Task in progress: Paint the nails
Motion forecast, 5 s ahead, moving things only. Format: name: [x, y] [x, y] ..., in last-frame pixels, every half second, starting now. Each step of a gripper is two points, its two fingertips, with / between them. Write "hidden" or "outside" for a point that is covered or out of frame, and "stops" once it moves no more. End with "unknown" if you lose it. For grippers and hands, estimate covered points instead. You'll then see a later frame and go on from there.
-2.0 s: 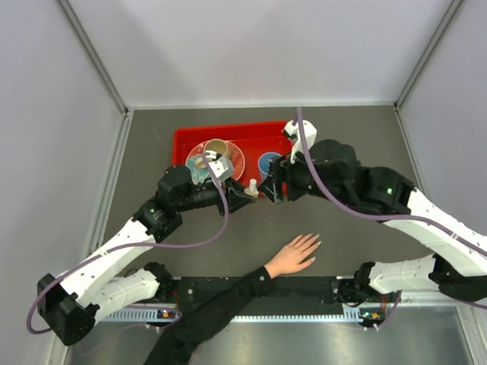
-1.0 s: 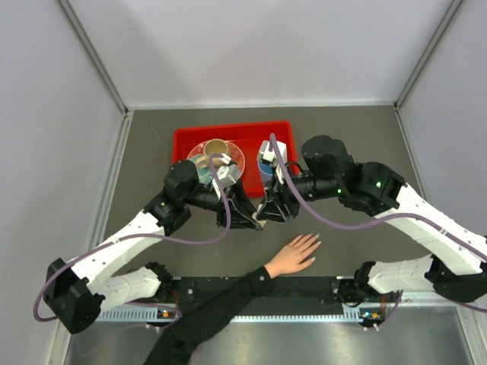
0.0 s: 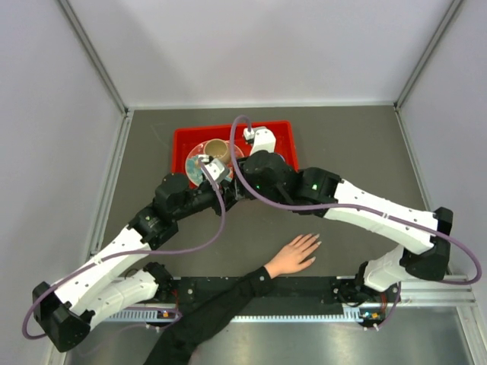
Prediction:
beige nail polish bottle with white cap: hidden hidden [260, 215] [254, 204] hidden [248, 187] [263, 209] [259, 212] [245, 185] [249, 188] [265, 215]
robot's left gripper: [242, 189]/[245, 192] [260, 205]/[260, 210] [264, 224]/[263, 228] [265, 220]/[264, 225] [244, 191]/[247, 195] [250, 189]/[252, 193] [267, 220]/[266, 225] [266, 214]/[265, 219] [243, 186]/[246, 189] [253, 192]/[256, 196] [267, 222]/[266, 226]
robot's right gripper: [233, 184]/[249, 179] [262, 207]/[274, 191] [260, 222]/[266, 205] [259, 212]/[260, 210] [244, 184]/[246, 184] [263, 186]/[287, 176] [258, 219]/[264, 204] [261, 204]/[262, 203] [245, 178]/[246, 177] [258, 184]/[281, 178] [272, 206]/[281, 193]

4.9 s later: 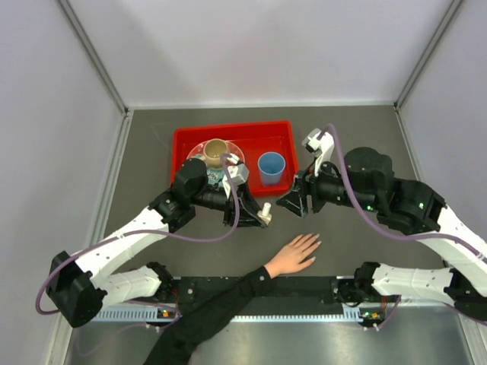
beige nail polish bottle with white cap: [265, 214] [265, 220] [256, 202] [231, 167] [250, 189] [263, 213] [262, 214] hidden [258, 198] [258, 207] [259, 213]
robot's left gripper: [268, 220]/[267, 224] [267, 224]/[266, 228] [259, 202]/[260, 206] [227, 171]/[231, 173] [259, 197]/[260, 202] [265, 219]/[265, 223] [265, 219]/[265, 224] [257, 200]/[259, 204] [259, 199]/[260, 203] [264, 215]/[264, 220] [264, 218]/[263, 223]
robot's right gripper: [276, 200]/[288, 187] [263, 214]/[266, 207] [258, 194]/[261, 192] [238, 188]/[239, 188] [268, 187]/[280, 178] [258, 213]/[261, 202] [263, 211]/[263, 210] [254, 192]/[256, 192] [251, 190]/[272, 181] [258, 210]/[265, 197] [257, 211]/[259, 205]

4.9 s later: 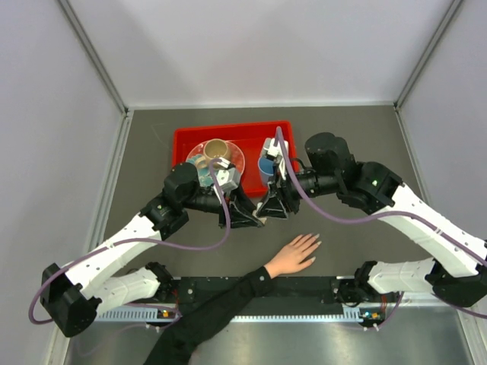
beige nail polish bottle with white cap: [259, 214] [259, 203] [253, 192] [256, 199] [260, 211] [269, 208] [290, 188] [326, 174] [368, 163] stops
robot's left gripper: [264, 218]/[263, 223] [262, 206]/[262, 211] [242, 178]/[245, 182] [260, 205]/[261, 210] [264, 217]/[263, 221] [264, 218]/[263, 223] [251, 184]/[260, 211] [228, 165]/[248, 185] stops
robot's right gripper: [257, 212]/[259, 205] [258, 197]/[259, 196] [250, 189]/[253, 188] [268, 190]/[280, 178] [260, 212]/[263, 203] [258, 208]/[259, 207] [279, 188]/[280, 187] [357, 166]/[358, 166] [379, 157]/[380, 158] [375, 155]/[377, 156] [367, 146]/[387, 155]

